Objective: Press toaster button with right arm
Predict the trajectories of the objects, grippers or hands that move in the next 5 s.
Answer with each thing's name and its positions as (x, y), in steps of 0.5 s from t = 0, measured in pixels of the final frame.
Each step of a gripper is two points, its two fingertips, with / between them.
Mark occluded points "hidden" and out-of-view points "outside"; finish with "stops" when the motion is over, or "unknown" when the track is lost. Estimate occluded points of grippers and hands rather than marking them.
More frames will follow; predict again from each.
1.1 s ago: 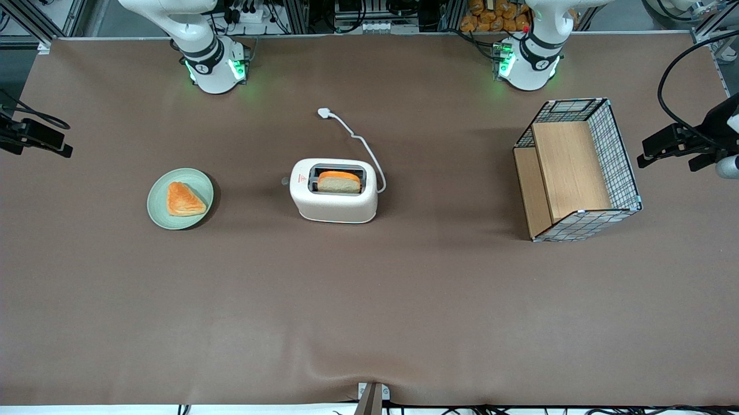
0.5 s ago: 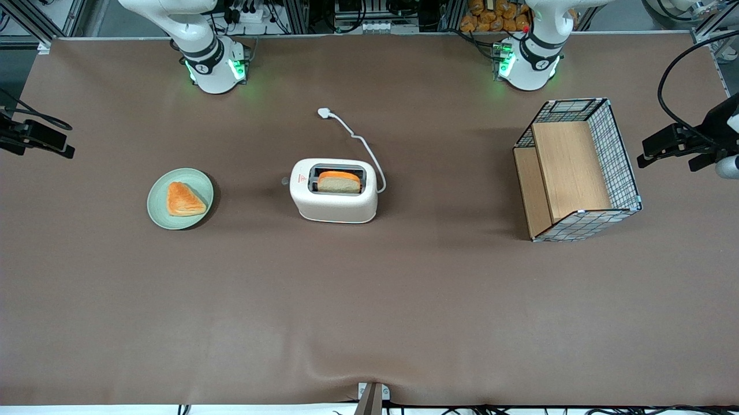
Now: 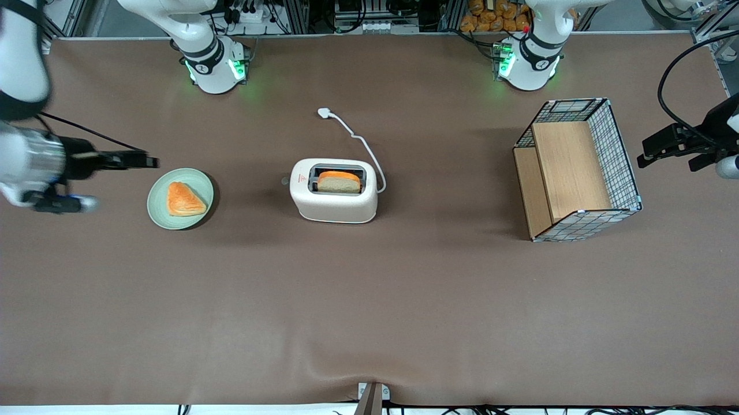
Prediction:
gripper: (125, 164)/(156, 163) (202, 167)/(220, 167) (244, 163)/(245, 163) (269, 167)/(269, 167) (280, 177)/(281, 177) (283, 180)/(284, 180) (284, 184)/(284, 184) (286, 187)/(286, 187) (287, 189)/(288, 189) (288, 189)/(288, 189) (260, 197)/(261, 197)

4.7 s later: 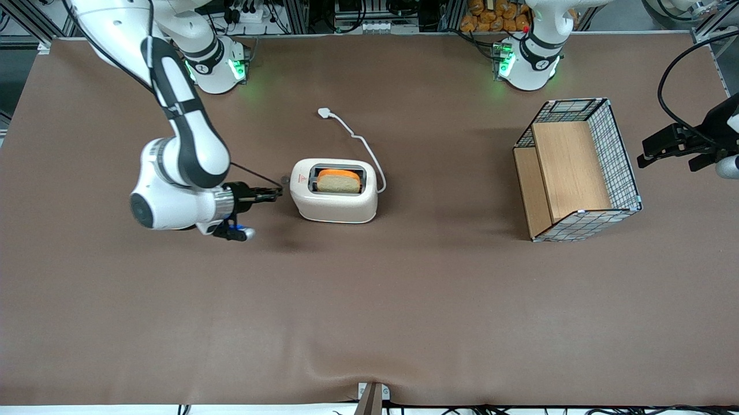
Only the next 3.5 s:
gripper: (281, 191)/(281, 191) (238, 203)/(239, 203) (173, 217)/(194, 217) (126, 207)/(162, 205) (88, 198)/(127, 196) (53, 153)/(99, 149) (43, 134)/(88, 135) (29, 132)/(77, 134)

